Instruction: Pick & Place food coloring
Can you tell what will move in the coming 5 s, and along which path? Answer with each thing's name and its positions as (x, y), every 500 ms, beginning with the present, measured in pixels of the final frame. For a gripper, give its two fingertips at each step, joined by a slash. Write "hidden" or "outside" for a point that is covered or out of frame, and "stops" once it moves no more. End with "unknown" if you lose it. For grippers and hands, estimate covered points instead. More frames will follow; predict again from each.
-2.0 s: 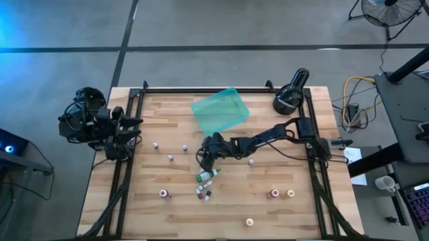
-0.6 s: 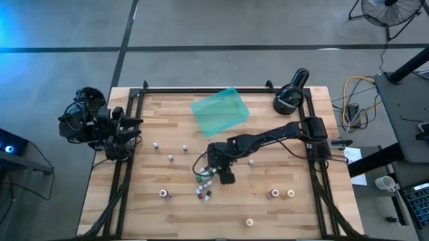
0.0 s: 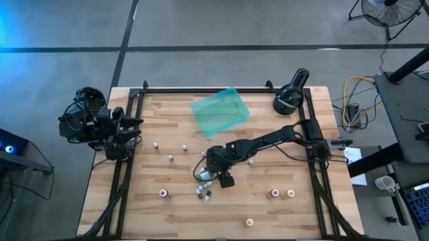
large green food coloring bottle: (208, 175) (208, 175) (220, 174) (231, 173) (243, 178) (249, 187) (249, 190) stops
robot's left gripper: (145, 125)/(145, 135) (145, 125)/(145, 135) (145, 125)/(145, 134) (145, 125)/(145, 134) (146, 127)/(145, 136) (148, 134)/(147, 143) (149, 137)/(147, 147) stops
robot's right gripper: (215, 178)/(213, 169) (216, 177)/(214, 169) (215, 175)/(214, 170) (228, 169)/(228, 165) (248, 183)/(251, 180) (252, 192)/(257, 190) (249, 194)/(255, 192) (247, 192)/(254, 189) (231, 178)/(236, 173) (200, 174)/(198, 166) (202, 174)/(199, 167)

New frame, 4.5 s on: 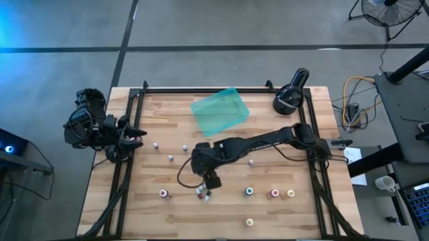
robot's right gripper: (200, 174)/(198, 166) (202, 174)/(199, 167) (201, 173)/(198, 168) (202, 173)/(199, 168) (202, 172)/(201, 167) (204, 172)/(202, 167) (207, 171)/(206, 169) (191, 172)/(192, 171) (181, 174)/(182, 173) (182, 171)/(183, 169) (182, 172)/(183, 170)

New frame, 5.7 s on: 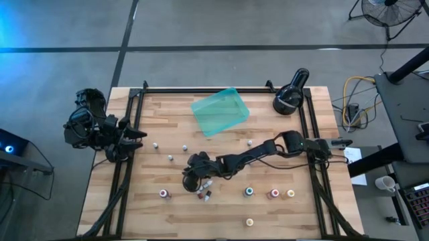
small white-capped food coloring bottle: (207, 184) (207, 184) (207, 184) hidden hidden hidden hidden hidden (233, 168) (237, 173) (236, 174)
robot's right gripper: (182, 172)/(183, 170) (181, 171)/(183, 167) (203, 186)/(203, 179) (210, 182)/(209, 176) (212, 186)/(210, 180) (211, 187)/(208, 182) (211, 185)/(210, 182) (218, 180)/(217, 178) (234, 169)/(235, 168) (239, 178)/(241, 177) (236, 178)/(238, 177)

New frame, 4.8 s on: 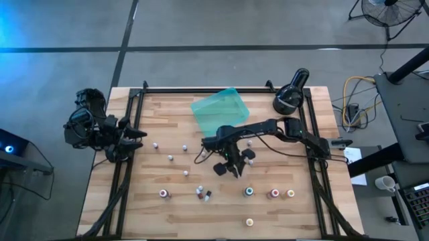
robot's left gripper: (149, 139)/(147, 148) (149, 139)/(147, 148) (149, 140)/(147, 149) (149, 140)/(147, 149) (149, 143)/(146, 152) (149, 148)/(146, 157) stops
robot's right gripper: (238, 178)/(239, 177) (235, 178)/(239, 177) (234, 177)/(237, 176) (219, 174)/(222, 172) (208, 191)/(205, 188) (210, 202)/(207, 199) (208, 203)/(203, 198) (207, 199)/(203, 194) stops

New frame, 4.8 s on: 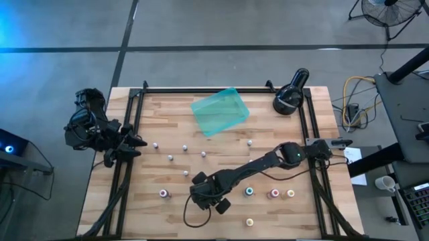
robot's right gripper: (208, 199)/(204, 195) (205, 199)/(203, 196) (208, 211)/(207, 209) (210, 210)/(208, 208) (210, 212)/(206, 207) (209, 211)/(205, 205) (209, 211)/(206, 206) (208, 212)/(206, 206) (208, 211)/(207, 206) (204, 208)/(203, 206) (190, 216)/(190, 214)

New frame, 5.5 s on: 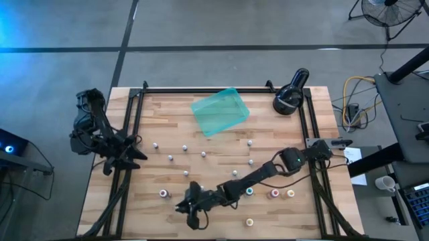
robot's right gripper: (176, 210)/(176, 208) (178, 211)/(179, 208) (179, 211)/(180, 207) (181, 208)/(182, 205) (190, 199)/(191, 196) (202, 199)/(204, 197) (195, 200)/(197, 199) (205, 199)/(210, 196) (202, 200)/(207, 196) stops

